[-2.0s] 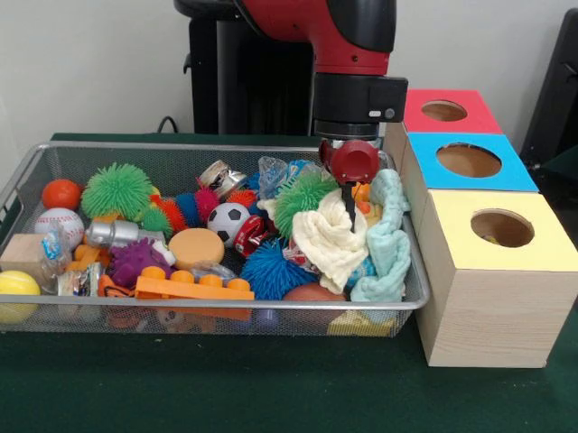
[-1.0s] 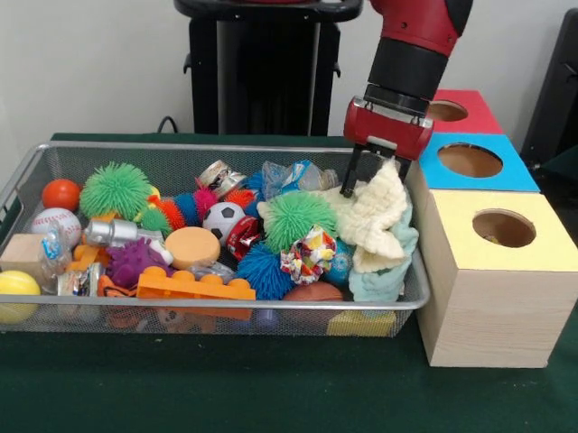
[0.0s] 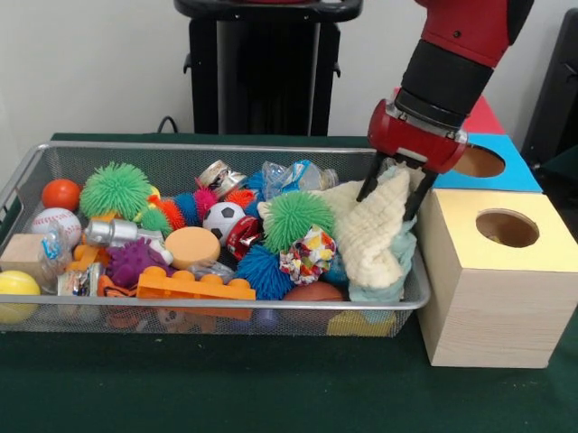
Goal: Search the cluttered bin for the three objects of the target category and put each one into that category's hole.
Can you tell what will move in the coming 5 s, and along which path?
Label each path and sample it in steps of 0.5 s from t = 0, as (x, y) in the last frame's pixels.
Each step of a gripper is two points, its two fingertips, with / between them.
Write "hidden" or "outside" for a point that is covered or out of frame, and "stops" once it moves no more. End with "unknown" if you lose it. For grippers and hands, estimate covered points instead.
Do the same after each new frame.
gripper: (395, 215)/(364, 204) (405, 220)/(373, 208) (401, 205)/(366, 194) (351, 167)/(311, 155) (351, 166)/(310, 155) (391, 204)/(351, 197) (400, 231)/(361, 226) (369, 235)/(329, 229) (357, 231)/(316, 225) (372, 240)/(331, 235) (371, 262)/(331, 258)

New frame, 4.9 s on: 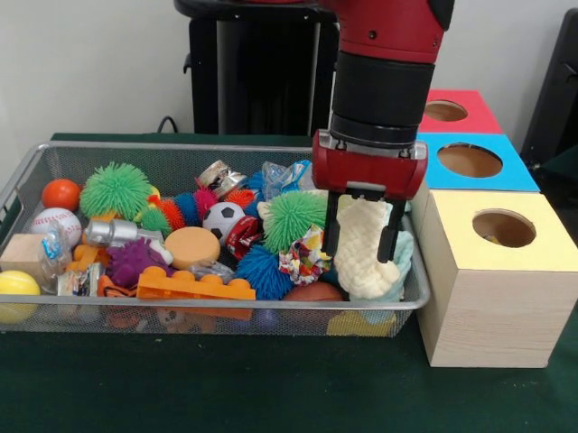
gripper: (371, 259)/(331, 255) (369, 263)/(330, 259) (354, 219)/(317, 213) (335, 201)/(298, 194) (321, 249)/(284, 242) (314, 276)/(279, 272) (317, 277)/(281, 273) (324, 236)/(288, 232) (325, 217)/(289, 213) (326, 242)/(292, 238) (323, 264)/(290, 262)

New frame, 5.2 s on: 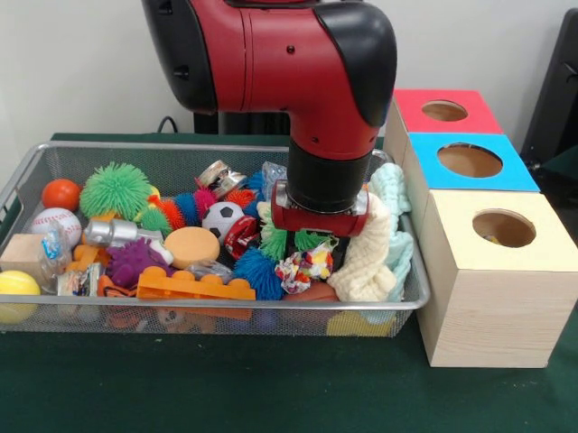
colorful crumpled paper: (305, 266) (305, 269) (316, 275) (327, 268) (347, 217) (369, 215) (301, 353) (278, 402) (278, 389) stops
cream cloth: (356, 245) (357, 246) (361, 245) (365, 242) (369, 233) (367, 235) (363, 237) stops
green spiky ball: (294, 235) (295, 236) (306, 237) (309, 234) (323, 234) (323, 257) (283, 271) stops
gripper: (324, 271)/(291, 269) (326, 275)/(293, 272) (324, 272)/(312, 271) (327, 269)/(327, 269) (342, 224)/(342, 224) (371, 127)/(371, 127) (378, 74)/(378, 74) (335, 115)/(335, 115) (339, 158)/(339, 158) (366, 189)/(366, 189) (417, 234)/(417, 234)

